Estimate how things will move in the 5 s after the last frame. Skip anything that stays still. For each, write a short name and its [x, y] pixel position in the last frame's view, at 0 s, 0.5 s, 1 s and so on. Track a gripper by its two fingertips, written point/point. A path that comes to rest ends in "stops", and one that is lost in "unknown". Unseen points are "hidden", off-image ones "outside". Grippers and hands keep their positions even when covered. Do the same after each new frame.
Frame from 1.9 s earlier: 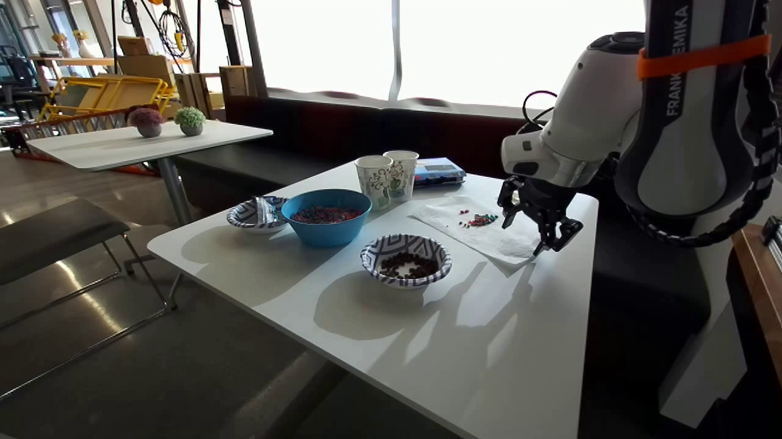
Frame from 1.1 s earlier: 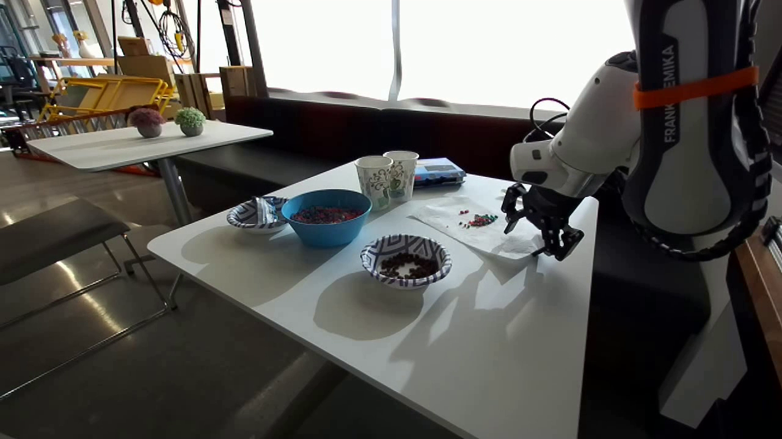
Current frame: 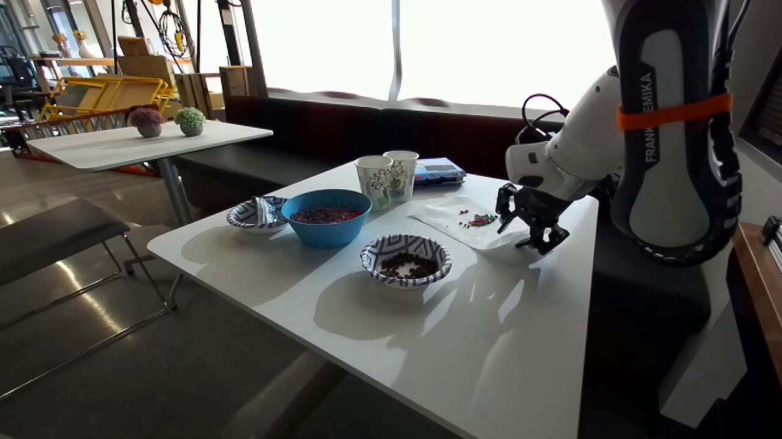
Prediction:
white paper towel: [478, 222] [477, 221] [477, 221] [478, 220] [478, 220] [482, 225] [488, 232] [495, 239] [511, 250] [504, 240] [512, 238]
small colourful candy pieces: [480, 220] [480, 220] [480, 220] [480, 220] [480, 220] [484, 223] [489, 228] [495, 234] [509, 249] [511, 250] [503, 254]
gripper: [499, 235]/[516, 250] [502, 235]/[516, 247] [507, 238]/[517, 247] [507, 236]/[518, 245] [510, 239]/[514, 243] [505, 238]/[515, 246] [517, 251]/[517, 251] [535, 267]/[535, 267] [553, 278]/[554, 278] [544, 220]/[545, 220] [520, 218]/[520, 218]

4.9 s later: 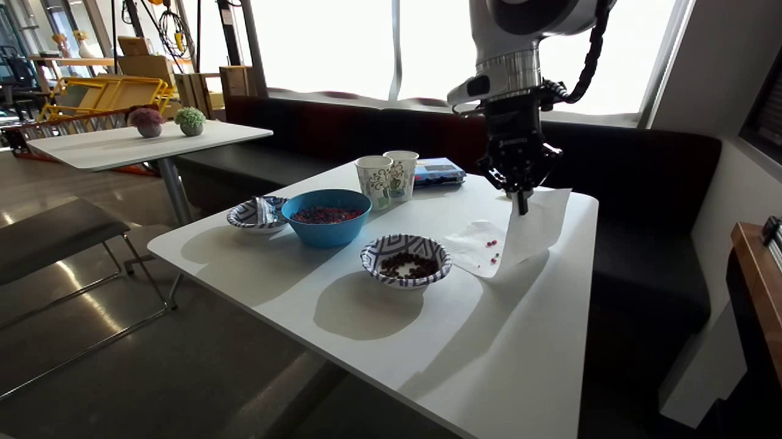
white paper towel: [512, 238] [511, 243] [499, 244] [493, 243] [487, 243] [483, 243] stops
gripper: [522, 214]/[523, 214] [505, 238]/[506, 238] [478, 241]/[478, 241] [455, 245]/[456, 245] [445, 246]/[453, 247] [426, 239]/[458, 244] [425, 238]/[453, 242] [428, 239]/[457, 244] [424, 233]/[465, 241] [428, 235]/[462, 242] [430, 236]/[458, 242]

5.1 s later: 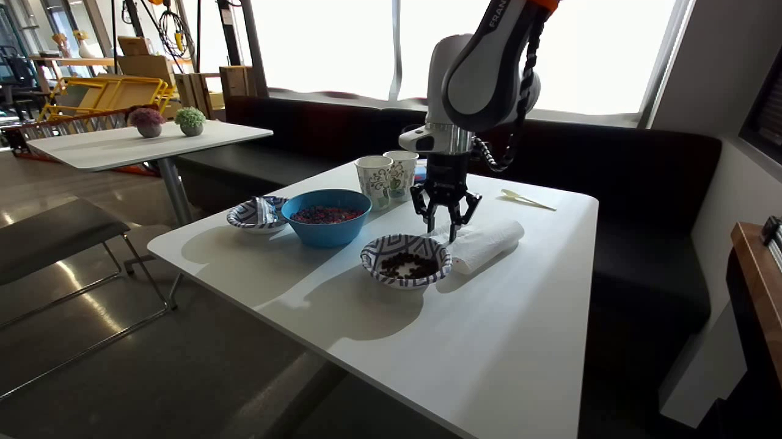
white paper towel: [478, 244] [473, 243] [471, 243] [473, 235] [473, 226] [465, 214] [458, 199] [461, 191] [457, 185] [409, 161] [365, 167]
gripper: [431, 236]/[452, 241] [438, 240]/[443, 241] [442, 240]/[443, 240] [448, 226]/[448, 226] [457, 208]/[457, 208] [457, 194]/[458, 194] [456, 176]/[457, 176] [458, 171]/[459, 171] [449, 165]/[450, 165] [407, 138]/[408, 138] [359, 146]/[360, 146]

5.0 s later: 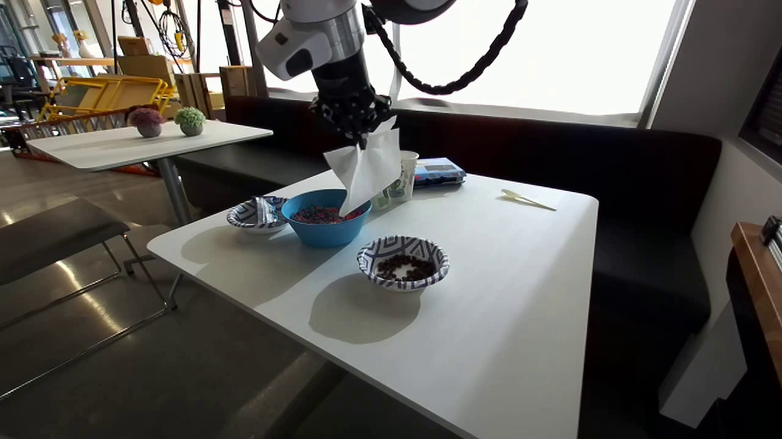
white paper towel: [365, 167] [324, 167] [306, 156] [294, 151] [277, 151] [263, 150] [255, 151] [268, 138] [277, 128] [282, 128] [291, 126]
gripper: [359, 146]/[360, 146] [316, 146]/[317, 146] [296, 130]/[297, 130] [284, 127]/[285, 127] [267, 127]/[268, 127] [259, 125]/[260, 125] [256, 125]/[256, 125] [269, 112]/[269, 113] [283, 102]/[283, 102] [295, 105]/[295, 105] [297, 100]/[298, 101]

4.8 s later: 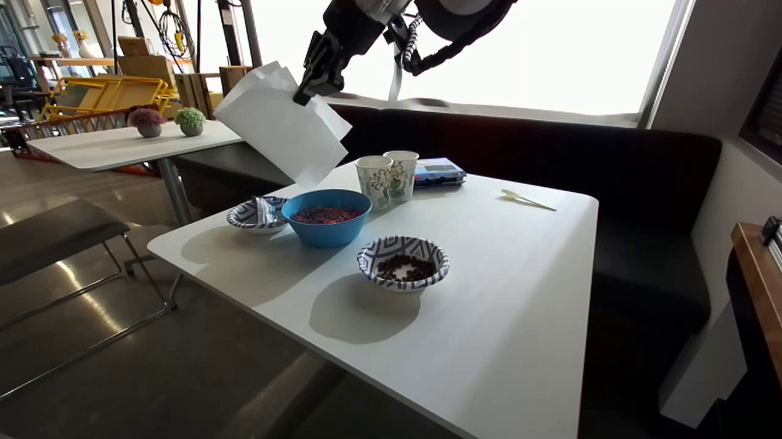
white paper towel: [283, 127] [302, 125] [318, 127] [340, 130] [435, 119] [496, 129] [495, 148] [484, 163] [469, 187] [462, 198] [459, 202]
gripper: [296, 102]/[296, 103] [313, 102]/[313, 103] [320, 116]/[321, 116] [337, 100]/[338, 101] [417, 93]/[418, 93] [478, 105]/[479, 106] [481, 133]/[481, 133] [470, 150]/[470, 150] [452, 151]/[458, 160] [418, 136]/[440, 161] [436, 124]/[476, 140]

